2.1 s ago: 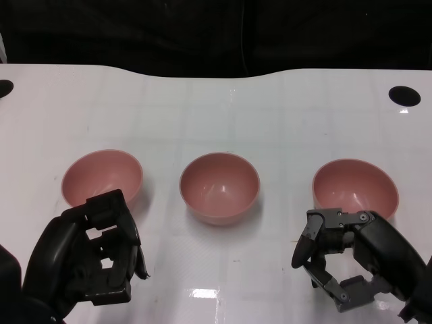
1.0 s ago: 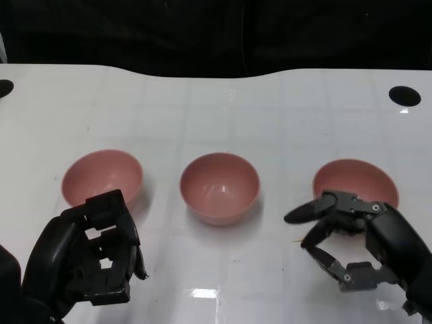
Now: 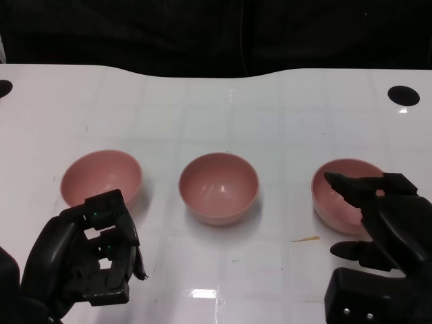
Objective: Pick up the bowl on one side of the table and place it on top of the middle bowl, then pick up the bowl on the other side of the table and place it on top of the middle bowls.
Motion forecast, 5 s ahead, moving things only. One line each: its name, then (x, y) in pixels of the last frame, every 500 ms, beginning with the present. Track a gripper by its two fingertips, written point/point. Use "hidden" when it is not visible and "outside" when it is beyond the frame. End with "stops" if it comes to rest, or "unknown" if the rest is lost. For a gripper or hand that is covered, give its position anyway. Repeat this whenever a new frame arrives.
pink bowl: (355, 196) (353, 183) (352, 169) (309, 124) (226, 138) (224, 170) (221, 184) stops
left gripper: (144, 278)/(138, 246) (150, 276)/(143, 244) (156, 274)/(148, 242) (159, 275)/(151, 242) (157, 279)/(149, 246) (158, 280)/(150, 247) (159, 280)/(151, 246) (157, 277)/(149, 245) (157, 276)/(149, 243) (154, 262)/(147, 223) (149, 245)/(144, 199)
right gripper: (330, 250)/(325, 173) (330, 228)/(325, 177) (330, 206)/(326, 181) (287, 172)/(286, 151) (218, 190)/(214, 167) (220, 213)/(209, 191) (220, 221)/(200, 195) (227, 217)/(202, 180) (267, 234)/(242, 191) (288, 247)/(268, 218) (303, 258)/(288, 248)

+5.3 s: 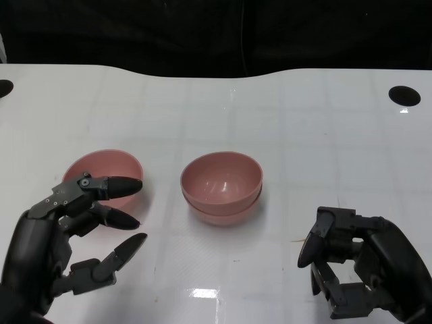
pink bowl: (102, 186) (102, 186) (102, 186) (101, 186) (98, 186) (123, 186) (166, 170) (184, 130) (223, 144) (222, 169) (218, 172)
left gripper: (146, 234)/(142, 184) (136, 244)/(131, 171) (124, 244)/(123, 153) (114, 231)/(120, 152) (108, 222)/(122, 187) (111, 213)/(122, 199) (131, 192)/(137, 183) (156, 167)/(161, 162) (185, 157)/(194, 150) (189, 190)/(199, 185) (192, 212)/(212, 167)

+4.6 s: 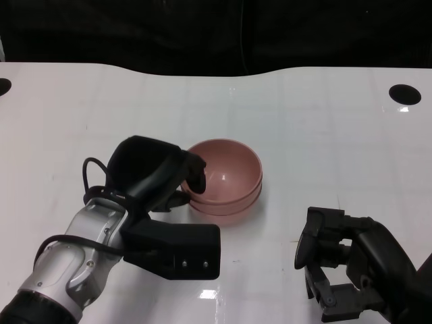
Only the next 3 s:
left gripper: (190, 197)/(200, 192) (192, 216)/(215, 161) (180, 215)/(200, 127) (162, 216)/(172, 158) (151, 224)/(153, 182) (152, 243)/(146, 197) (152, 262)/(140, 212)

